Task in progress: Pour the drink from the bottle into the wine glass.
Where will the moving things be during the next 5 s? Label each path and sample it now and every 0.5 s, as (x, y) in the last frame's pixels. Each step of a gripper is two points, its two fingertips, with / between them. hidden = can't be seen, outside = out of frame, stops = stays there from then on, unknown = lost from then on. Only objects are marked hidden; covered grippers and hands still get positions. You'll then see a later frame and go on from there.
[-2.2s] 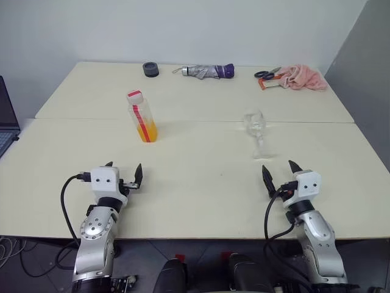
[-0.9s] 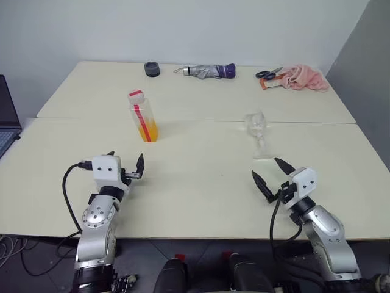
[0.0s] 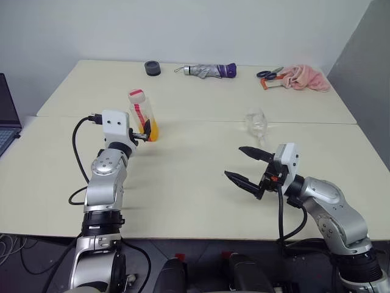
clear bottle of orange drink: (143, 118) (143, 118) (143, 118) (144, 117) (166, 125) (207, 147) (222, 159) (221, 163) (220, 166) (221, 167) (221, 164)
white bottle cap with red stripe: (136, 97) (136, 97) (136, 97) (137, 96) (162, 105) (206, 126) (223, 140) (224, 146) (224, 149) (225, 151) (223, 146)
left gripper: (121, 120)/(149, 119) (127, 111)/(155, 111) (132, 104)/(160, 103) (133, 102)/(157, 102) (159, 110)/(175, 113) (208, 130)/(220, 141) (229, 144)/(236, 160) (228, 149)/(235, 166) (228, 152)/(236, 169) (229, 153)/(237, 171) (228, 149)/(235, 167)
right gripper: (224, 171)/(238, 148) (221, 170)/(235, 146) (218, 171)/(232, 146) (218, 169)/(232, 145) (224, 170)/(238, 146) (231, 165)/(248, 141) (221, 152)/(238, 128) (206, 152)/(221, 129) (211, 151)/(217, 136) (217, 162)/(223, 139) (214, 159)/(231, 131)

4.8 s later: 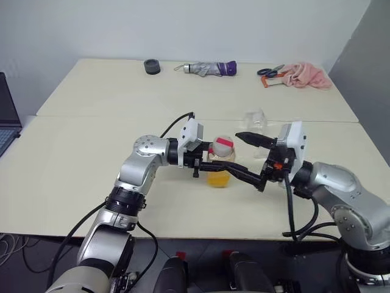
right gripper: (220, 164)/(235, 134) (204, 152)/(224, 127) (204, 143)/(216, 130) (213, 158)/(213, 139) (222, 151)/(241, 129) (215, 140)/(242, 127) (210, 141)/(235, 126) (210, 149)/(228, 129) (211, 157)/(220, 132) (218, 157)/(224, 129) (214, 150)/(227, 123)

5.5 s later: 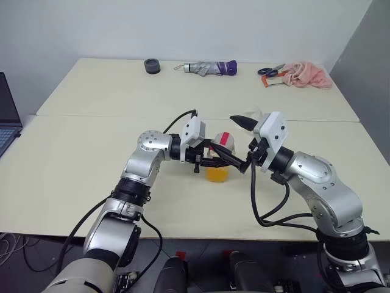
clear wine glass: (256, 132) (253, 132) (250, 132) (247, 132) (243, 132) (241, 132) (237, 133) (231, 134) (225, 134) (223, 135) (222, 135)
right gripper: (209, 143)/(230, 117) (214, 145)/(234, 121) (221, 150)/(239, 126) (224, 153)/(242, 129) (220, 148)/(239, 124) (216, 147)/(235, 122) (215, 146)/(234, 122) (213, 146)/(232, 121) (211, 145)/(231, 120) (209, 146)/(228, 122) (206, 147)/(225, 123)

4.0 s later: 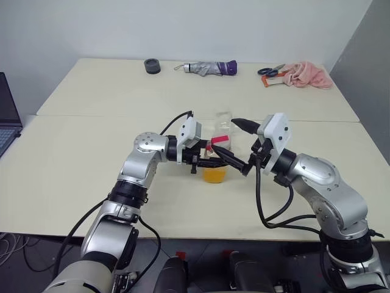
clear bottle of orange drink: (217, 159) (217, 159) (217, 159) (217, 159) (218, 159) (216, 161) (213, 156) (163, 123) (127, 118) (119, 116) (118, 118)
white bottle cap with red stripe: (221, 142) (221, 143) (221, 143) (225, 139) (233, 134) (288, 173) (286, 178) hidden hidden hidden hidden
left gripper: (224, 145)/(232, 162) (224, 145)/(232, 162) (224, 145)/(232, 162) (224, 146)/(232, 163) (225, 146)/(233, 163) (224, 147)/(231, 164) (220, 142)/(228, 158) (160, 109)/(175, 115) (119, 103)/(136, 105) (111, 101)/(128, 102) (105, 103)/(133, 103)
right gripper: (211, 145)/(231, 120) (209, 146)/(228, 122) (206, 147)/(225, 123) (214, 141)/(227, 124) (224, 135)/(233, 121) (280, 171)/(291, 166) (277, 179)/(297, 168) (218, 165)/(231, 140) (186, 161)/(200, 137) (178, 157)/(193, 134) (179, 157)/(194, 134)

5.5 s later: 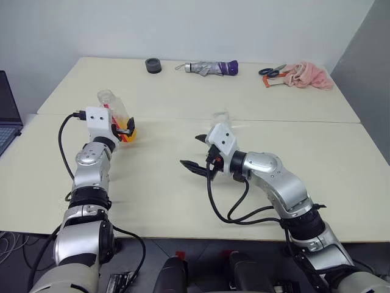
clear wine glass: (221, 135) (221, 135) (221, 135) (221, 135) (221, 135) (221, 135) (222, 134) (224, 117) (236, 102) (240, 117) (246, 131)
left gripper: (105, 117)/(133, 117) (106, 135)/(134, 136) (123, 152)/(149, 159) (166, 156)/(182, 173) (177, 159)/(188, 181) (179, 160)/(189, 183) (177, 160)/(188, 183) (177, 157)/(188, 179) (176, 154)/(187, 175) stops
right gripper: (180, 161)/(195, 137) (186, 166)/(200, 143) (199, 157)/(211, 140) (217, 122)/(219, 124) (216, 134)/(219, 132) (215, 139)/(218, 135) (216, 140)/(219, 137) (221, 129)/(224, 127) (233, 117)/(236, 116) (234, 130)/(239, 129) (235, 142)/(240, 142)

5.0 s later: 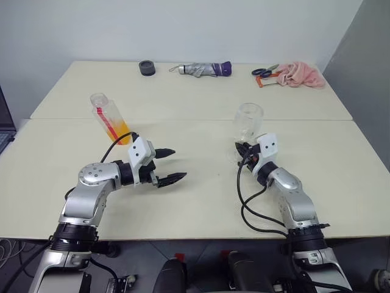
clear bottle of orange drink: (112, 120) (111, 120) (112, 119) (113, 119) (115, 119) (116, 118) (118, 118) (118, 118) (118, 118) (118, 118) (120, 114)
clear wine glass: (246, 131) (232, 129) (219, 126) (208, 124) stops
left gripper: (176, 151)/(187, 173) (169, 141)/(183, 162) (162, 131)/(180, 151) (158, 120)/(178, 140) (135, 130)/(159, 144) (113, 140)/(141, 147) (94, 143)/(125, 145) (96, 132)/(126, 134) (99, 120)/(128, 123) (98, 107)/(127, 111) (106, 104)/(128, 108)
right gripper: (235, 142)/(240, 142) (220, 143)/(231, 139) (205, 145)/(220, 136) (194, 148)/(211, 134) (200, 163)/(214, 144) (205, 179)/(218, 155) (208, 193)/(219, 165) (207, 189)/(219, 162) (205, 187)/(217, 159) (202, 186)/(214, 158) (201, 178)/(214, 150)

